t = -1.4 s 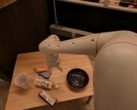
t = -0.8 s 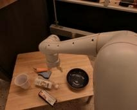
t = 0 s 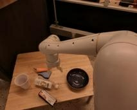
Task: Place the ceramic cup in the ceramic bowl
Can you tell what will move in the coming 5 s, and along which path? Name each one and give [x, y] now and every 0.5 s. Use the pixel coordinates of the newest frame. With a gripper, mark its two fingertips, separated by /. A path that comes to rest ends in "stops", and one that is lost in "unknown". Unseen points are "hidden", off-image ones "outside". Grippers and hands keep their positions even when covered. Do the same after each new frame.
robot's right gripper: [48, 71]/[61, 70] [48, 72]/[61, 70] [48, 72]/[61, 69] [48, 72]/[61, 69] [48, 72]/[61, 69] [41, 72]/[55, 69] [28, 75]/[42, 70] [24, 76]/[38, 71] [23, 78]/[36, 72] [23, 78]/[37, 73] [23, 80]/[35, 74]

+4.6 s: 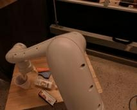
translucent plastic cup: [23, 81] [23, 81] [24, 82] [23, 80] [30, 75] [42, 69] [55, 63] [66, 63] [76, 66] [76, 72] [77, 76]
robot's right gripper: [23, 79]/[37, 73] [24, 80]/[35, 74] [28, 78]/[30, 77] [28, 77]/[29, 76] [27, 69]/[28, 69] [41, 63]/[42, 63] [59, 60]/[60, 60] [77, 61]/[78, 61] [82, 66]/[83, 66] [82, 71]/[83, 71] [80, 73]/[84, 74]

